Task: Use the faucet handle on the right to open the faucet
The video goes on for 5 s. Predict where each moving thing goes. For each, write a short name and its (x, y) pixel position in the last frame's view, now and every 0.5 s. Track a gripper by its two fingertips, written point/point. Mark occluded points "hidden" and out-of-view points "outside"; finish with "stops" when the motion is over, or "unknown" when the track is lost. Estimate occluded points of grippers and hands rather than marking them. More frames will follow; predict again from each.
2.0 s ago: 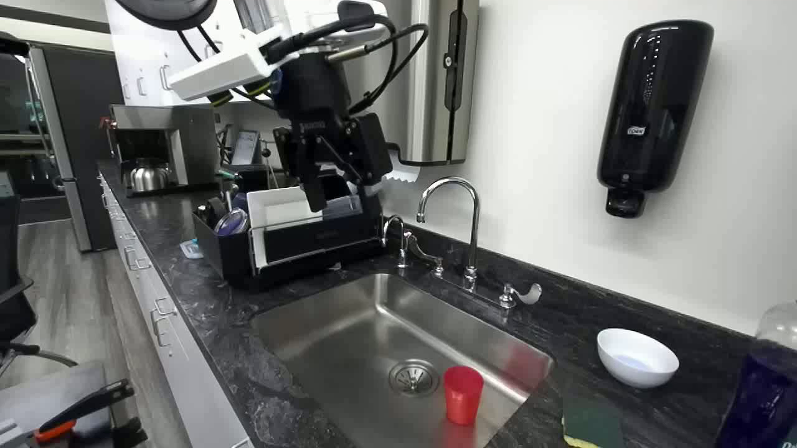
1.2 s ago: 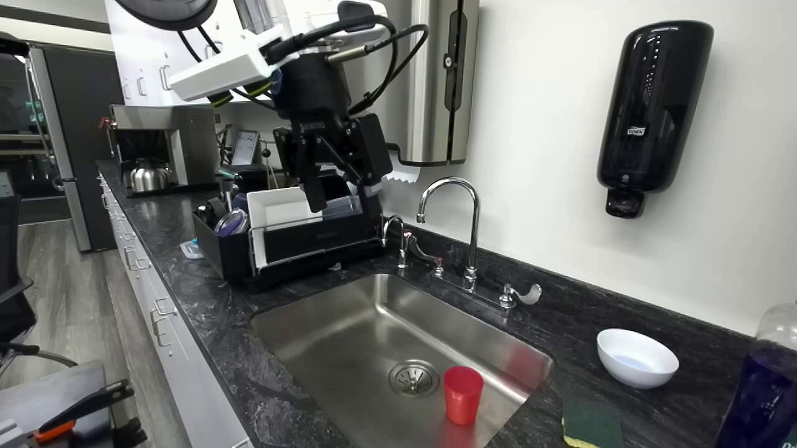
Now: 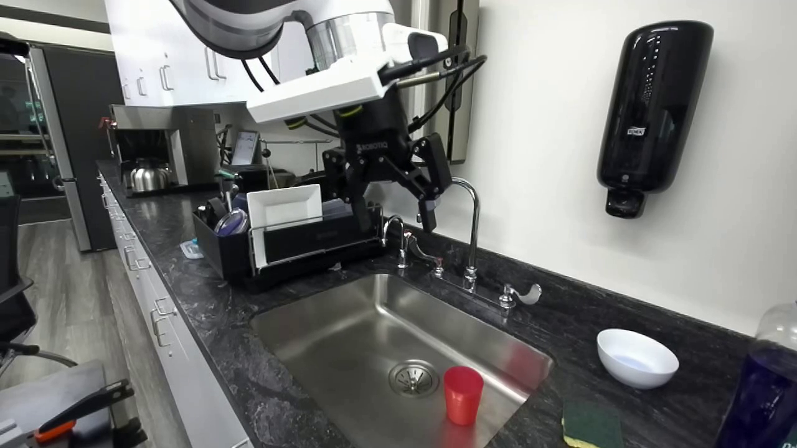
gripper: (428, 227)/(367, 227) (461, 235)/(397, 238) (497, 231)/(436, 238) (514, 241)/(456, 249) (517, 242)/(461, 251) (516, 241)/(460, 249) (516, 235)/(460, 243) (516, 235)/(460, 243) (513, 244)/(460, 253) (520, 254)/(470, 266) (528, 250)/(482, 265)

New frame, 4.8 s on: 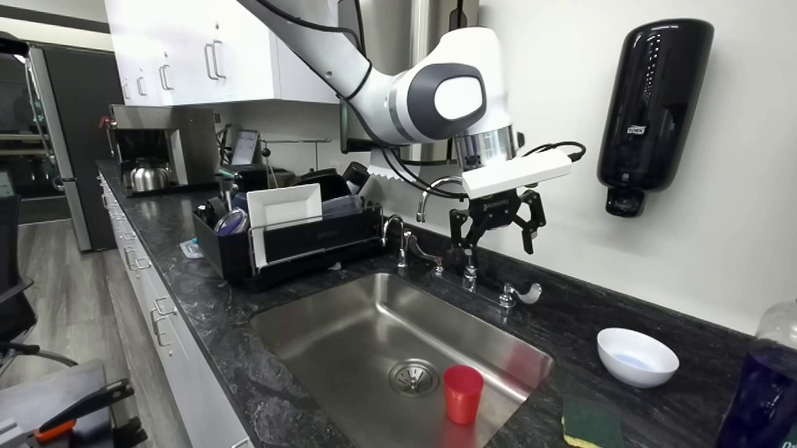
gripper: (527, 252)/(479, 265) (527, 251)/(483, 265) (532, 253)/(490, 268) (526, 251)/(488, 267) (532, 265)/(494, 281) (538, 263)/(500, 279) (538, 263)/(500, 278) (537, 265)/(499, 281) (540, 278)/(502, 293) stops

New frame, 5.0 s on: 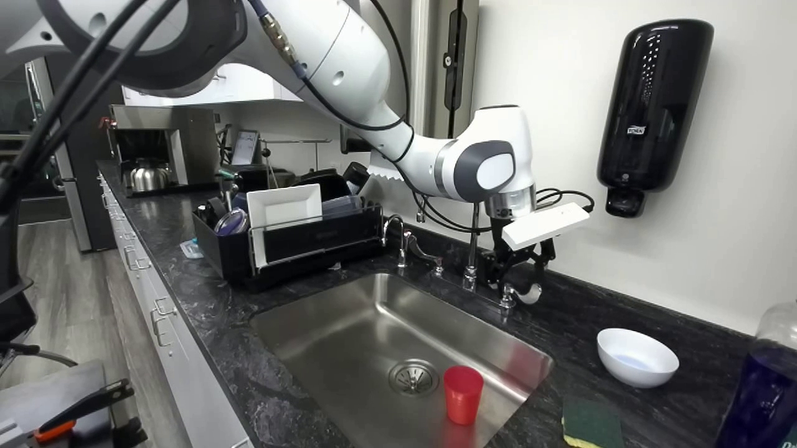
gripper: (539, 280)/(501, 295) (542, 282)/(505, 298) (542, 282)/(506, 298) (537, 292)/(502, 307) (536, 291)/(501, 307) (530, 277)/(495, 292) (539, 276)/(503, 291) (539, 288)/(503, 303) (536, 289)/(500, 304) (528, 288)/(492, 301) (520, 286)/(484, 299)

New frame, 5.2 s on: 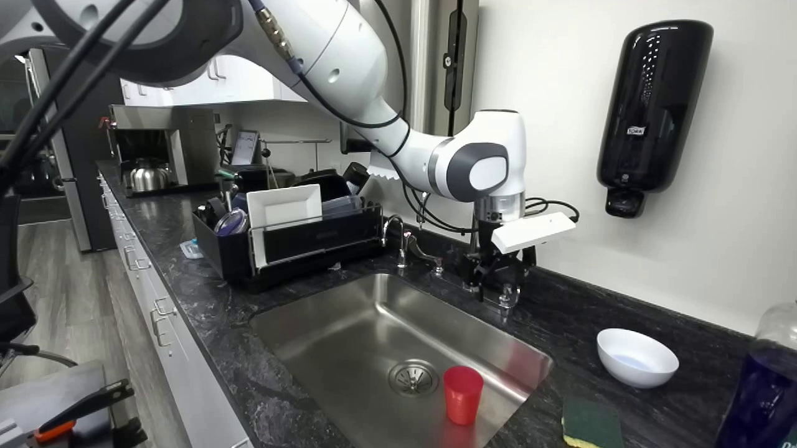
gripper: (518, 286)/(481, 298) (512, 285)/(476, 297) (510, 284)/(473, 296) (509, 283)/(473, 295) (513, 281)/(475, 293) (524, 265)/(483, 275) (531, 257)/(486, 265) (527, 247)/(479, 253) (513, 247)/(461, 252) (483, 244)/(428, 247) (457, 243)/(402, 246)

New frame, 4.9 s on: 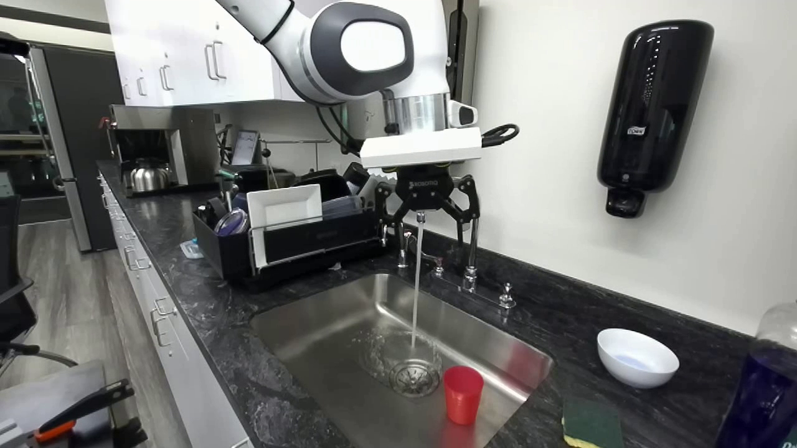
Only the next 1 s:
gripper: (459, 243)/(404, 246) (449, 250)/(392, 249) (441, 263)/(387, 256)

